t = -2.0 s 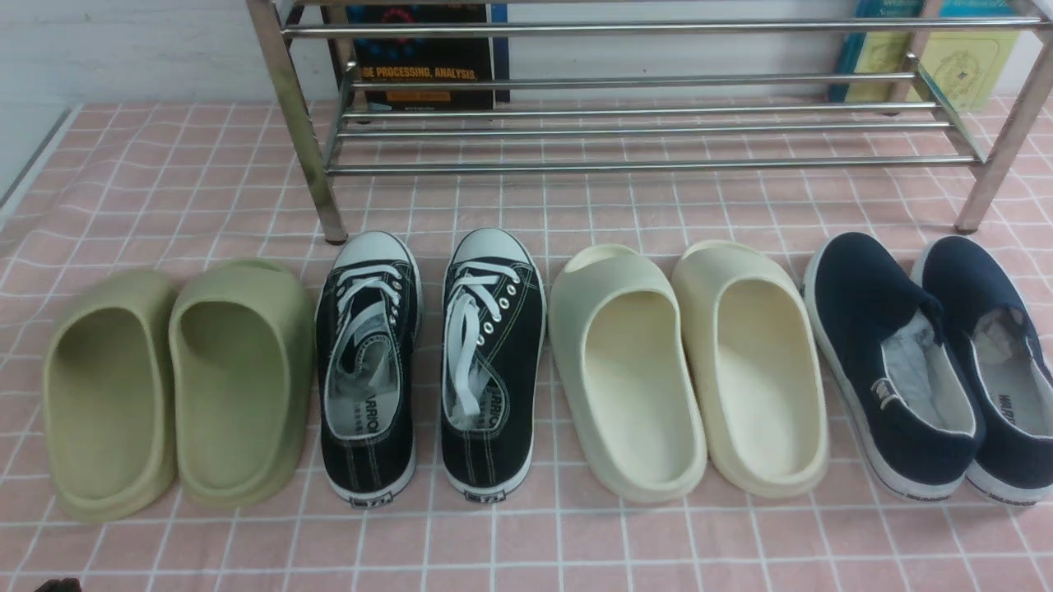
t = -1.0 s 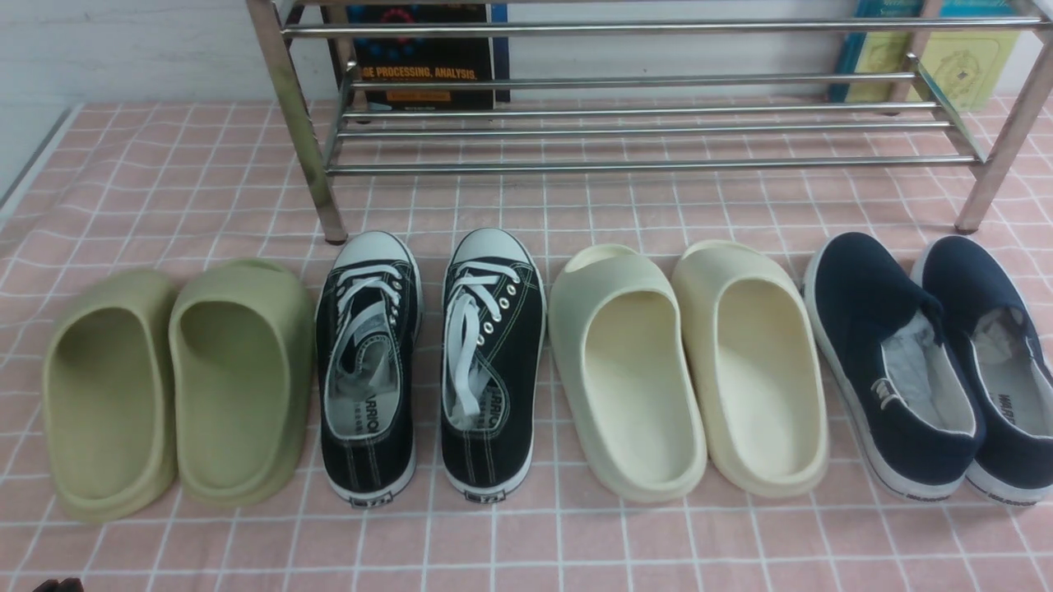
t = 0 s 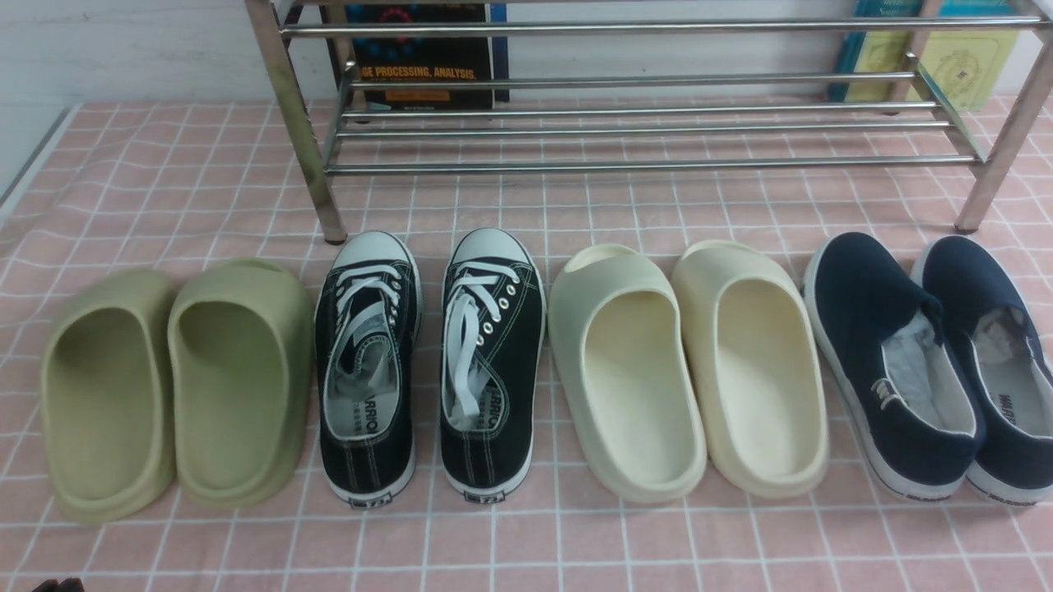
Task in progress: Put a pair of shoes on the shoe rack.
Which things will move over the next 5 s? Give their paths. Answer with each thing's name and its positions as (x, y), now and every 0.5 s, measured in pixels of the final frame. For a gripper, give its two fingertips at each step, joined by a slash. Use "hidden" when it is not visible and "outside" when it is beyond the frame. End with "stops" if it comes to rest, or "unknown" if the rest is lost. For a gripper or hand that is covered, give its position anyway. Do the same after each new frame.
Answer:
navy slip-on shoe: (892, 365) (892, 365) (892, 365) (895, 334) (902, 256) (817, 143) (772, 118) (762, 114) stops
navy slip-on shoe: (992, 368) (992, 368) (992, 368) (992, 368) (992, 368) (992, 368) (992, 368) (992, 368) (985, 344) (966, 284) (947, 224)
robot's right gripper: outside outside (933, 350)/(959, 344) (874, 418)/(893, 414) (907, 335)/(912, 333) (793, 166)/(798, 164) (749, 145)/(757, 143) (771, 51)/(827, 37) (967, 245)/(1035, 240) (976, 415)/(992, 413) (964, 281)/(969, 280)

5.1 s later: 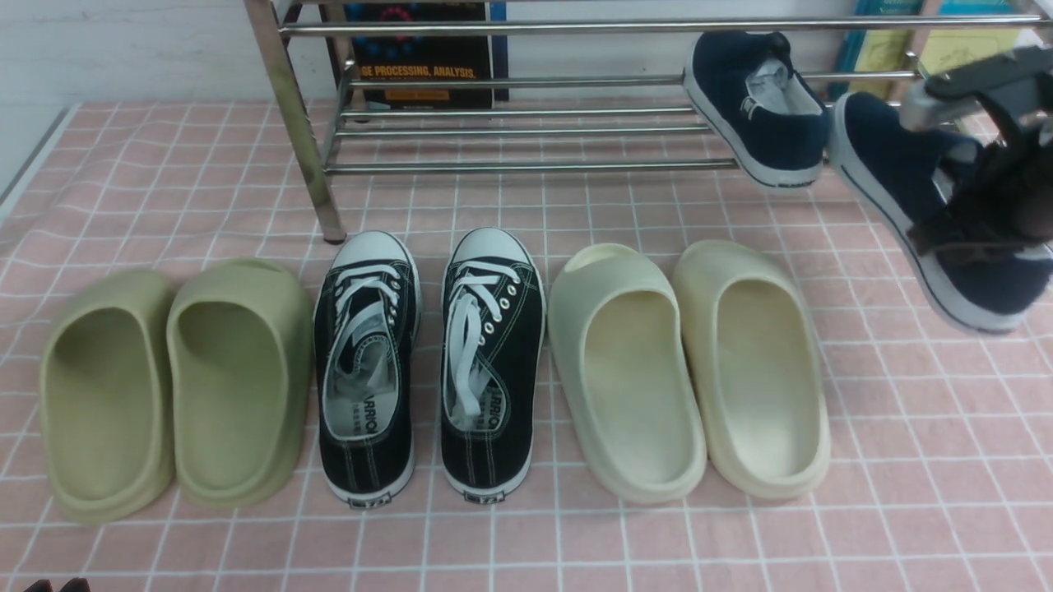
navy slip-on shoe: (943, 212) (887, 115) (855, 103) stops
robot's right gripper: (949, 248)/(953, 246) (880, 133)/(883, 132) (840, 126)/(850, 122) (866, 117)/(908, 101) outside outside outside outside outside outside outside

